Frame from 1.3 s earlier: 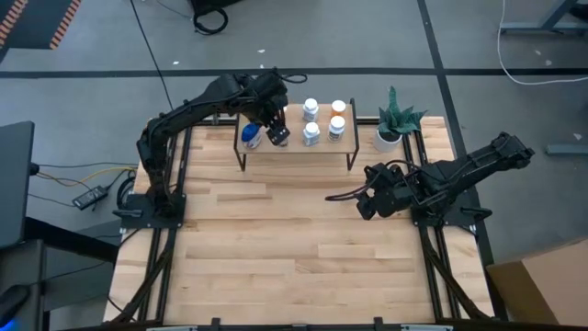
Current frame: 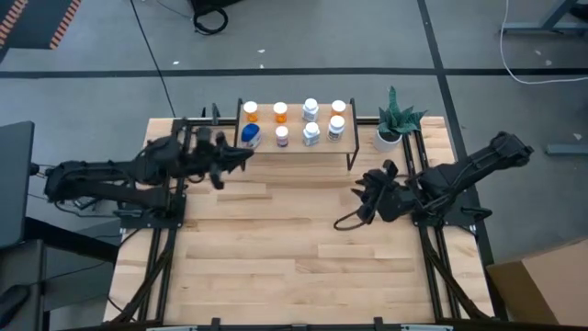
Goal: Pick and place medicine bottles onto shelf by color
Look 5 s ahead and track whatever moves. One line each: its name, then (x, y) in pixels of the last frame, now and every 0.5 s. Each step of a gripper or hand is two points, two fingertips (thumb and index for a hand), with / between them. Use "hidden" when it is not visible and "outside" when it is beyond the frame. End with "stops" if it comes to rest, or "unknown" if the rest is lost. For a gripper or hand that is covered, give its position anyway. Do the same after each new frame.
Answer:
human hand: outside outside outside outside outside outside outside (1, 310)/(21, 310) (2, 297)/(26, 295) (6, 297)/(30, 295) (5, 299)/(32, 297)
robot's left gripper: (257, 152)/(257, 152) (226, 156)/(226, 156) (229, 163)/(229, 163) (231, 173)/(231, 173) (233, 174)/(233, 176) stops
robot's right gripper: (351, 189)/(356, 181) (342, 203)/(342, 203) (349, 188)/(349, 188) (351, 176)/(351, 176) (350, 183)/(350, 183) (350, 181)/(350, 180) (358, 171)/(358, 171) (369, 164)/(369, 163) stops

